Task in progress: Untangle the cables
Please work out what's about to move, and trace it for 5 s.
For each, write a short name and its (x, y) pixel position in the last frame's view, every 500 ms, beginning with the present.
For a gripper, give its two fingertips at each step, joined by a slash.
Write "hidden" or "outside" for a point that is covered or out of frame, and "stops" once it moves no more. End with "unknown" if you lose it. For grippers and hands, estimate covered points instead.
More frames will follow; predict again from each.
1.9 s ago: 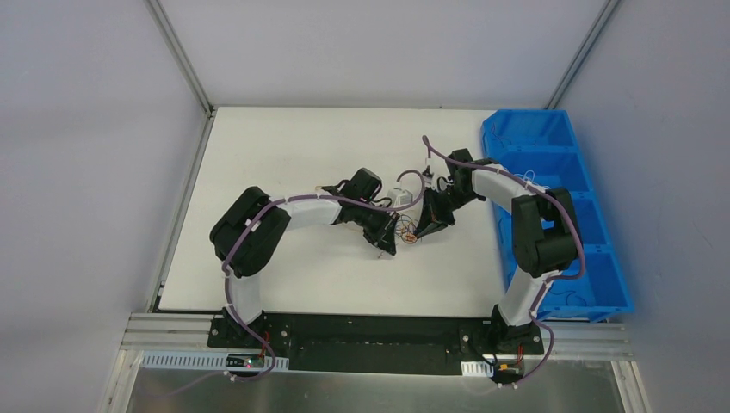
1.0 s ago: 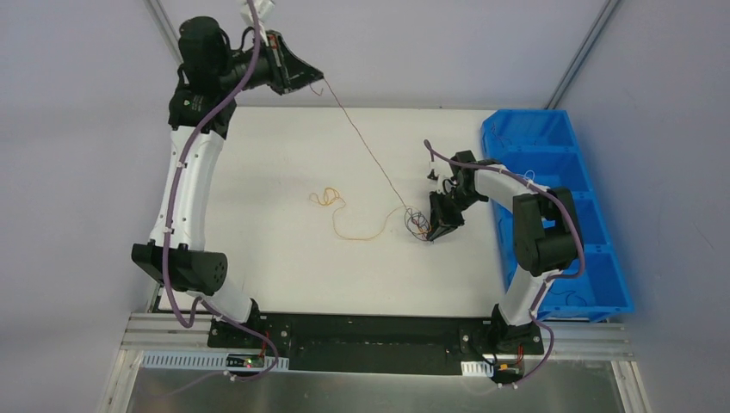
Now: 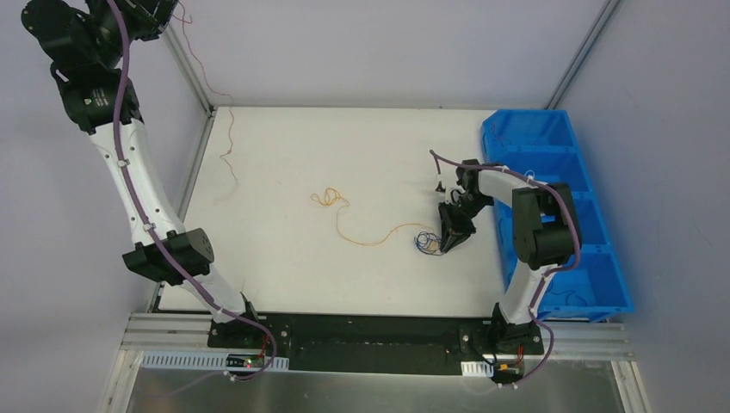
red cable: (217, 103) (293, 133) (370, 163) (369, 159) (360, 150) (376, 138) (436, 125) (496, 111) (544, 95) (543, 103) (541, 112)
robot's left gripper: outside (264, 24)/(264, 24) (365, 39)/(365, 40) (367, 39)/(367, 40) (366, 37)/(366, 37) (328, 119)/(328, 119) (395, 169)/(410, 171) (349, 139)/(366, 138) (338, 148)/(358, 149) (333, 150)/(353, 152) (331, 156)/(352, 158)
robot's right gripper: (442, 250)/(444, 250) (435, 205)/(456, 200) (377, 169)/(391, 148) (363, 159)/(372, 146) (360, 136)/(362, 133) (394, 116)/(394, 116) (477, 102)/(477, 102) (547, 79)/(547, 79) (585, 65)/(585, 65) (573, 99)/(574, 99) (553, 116)/(578, 119)

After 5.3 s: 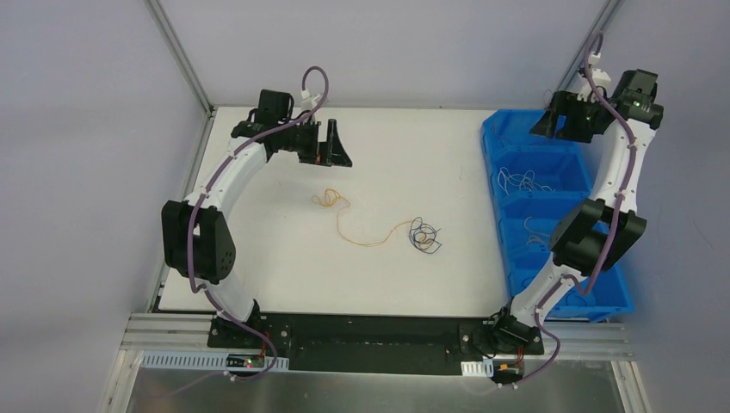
dark blue cable: (424, 235) (424, 235) (424, 235) (424, 236) (422, 232) (401, 202) (346, 126) (368, 132) (393, 142) (385, 132) (379, 121)
orange cable: (368, 220) (368, 220) (368, 220) (368, 220) (368, 220) (363, 215) (331, 183) (340, 191) (351, 202) stops
robot's left gripper: (333, 161)/(353, 163) (344, 180)/(361, 182) (385, 212)/(395, 214) (411, 227)/(422, 228) (421, 231)/(421, 231) (395, 185)/(395, 186) (367, 97)/(368, 98) (375, 90)/(376, 91) (399, 96)/(399, 97) (385, 52)/(385, 53) (380, 44)/(380, 45)
robot's right gripper: (531, 132)/(554, 135) (477, 170)/(494, 171) (433, 225)/(444, 225) (428, 226)/(439, 227) (432, 233)/(432, 233) (427, 227)/(427, 227) (438, 236)/(443, 236) (422, 187)/(441, 175) (380, 177)/(397, 158) (386, 199)/(386, 198) (395, 222)/(411, 204)

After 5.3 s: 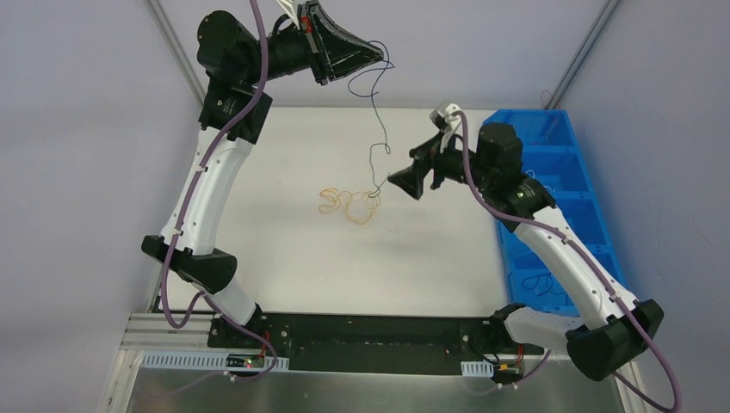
dark blue cable: (375, 114) (370, 121) (367, 135) (386, 132) (403, 129) (399, 110) (435, 91) (518, 108) (540, 221) (558, 277) (555, 282)
robot's left gripper: (382, 48)/(383, 49) (389, 57)/(389, 58) (355, 108)/(356, 109) (339, 157)/(354, 166) (352, 171)/(365, 192) (385, 181)/(389, 185) (363, 204)/(364, 205) (340, 203)/(340, 203) (340, 206)/(341, 207) (347, 202)/(347, 203) (345, 201)/(345, 201)
robot's right gripper: (389, 177)/(408, 155) (377, 148)/(379, 145) (384, 121)/(384, 121) (397, 94)/(397, 94) (397, 81)/(397, 81) (402, 69)/(402, 69) (449, 23)/(449, 23) (524, 57)/(524, 57) (553, 182)/(553, 182) (585, 245)/(585, 245) (594, 250)/(594, 250)

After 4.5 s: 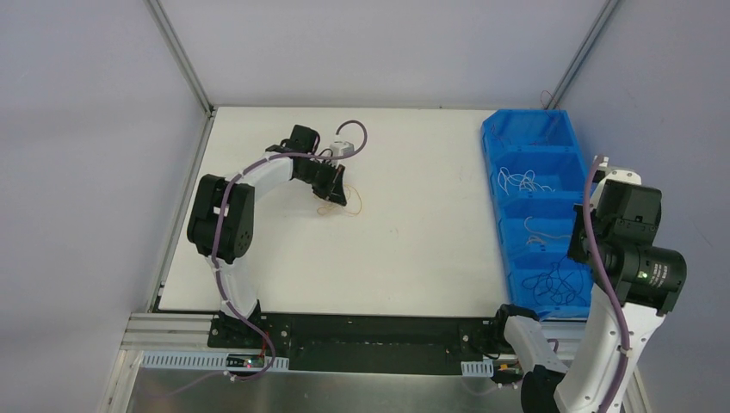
orange cable: (339, 200) (339, 200) (339, 200) (341, 202) (355, 208) (387, 203) (387, 188) (391, 181) (420, 157) (474, 181) (527, 205)
robot's left gripper: (347, 202)/(347, 202) (344, 201)/(345, 201) (346, 194)/(347, 194) (326, 188)/(342, 195) (358, 206)/(359, 206) (389, 167)/(389, 167) (408, 127)/(408, 128) (396, 109)/(396, 109) (340, 165)/(341, 165) (400, 200)/(406, 207) (378, 188)/(395, 203)
robot's right gripper: (586, 246)/(586, 246) (596, 251)/(596, 251) (563, 248)/(597, 254) (526, 215)/(559, 219) (483, 197)/(506, 204) (423, 193)/(442, 187) (402, 201)/(422, 185) (403, 186)/(404, 186) (454, 104)/(454, 104) (513, 66)/(513, 66) (558, 131)/(558, 131)

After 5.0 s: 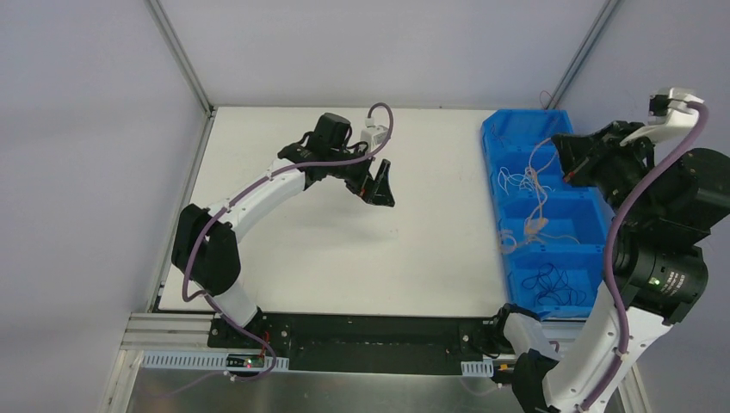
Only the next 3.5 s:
orange cable: (528, 205) (517, 235) (548, 228) (579, 222) (566, 226) (544, 231) stops
robot's left gripper: (378, 188)/(395, 203) (380, 189)/(396, 204) (378, 189)/(395, 203) (374, 190)/(392, 202) (371, 188)/(389, 200) (367, 191)/(386, 202) (357, 190)/(377, 199) (326, 169)/(349, 169)
robot's right gripper: (558, 133)/(558, 133) (557, 194)/(557, 194) (602, 192)/(602, 192) (638, 175)/(638, 175) (619, 189)/(619, 189) (564, 232)/(564, 232) (549, 215)/(572, 218) (521, 151)/(556, 151)

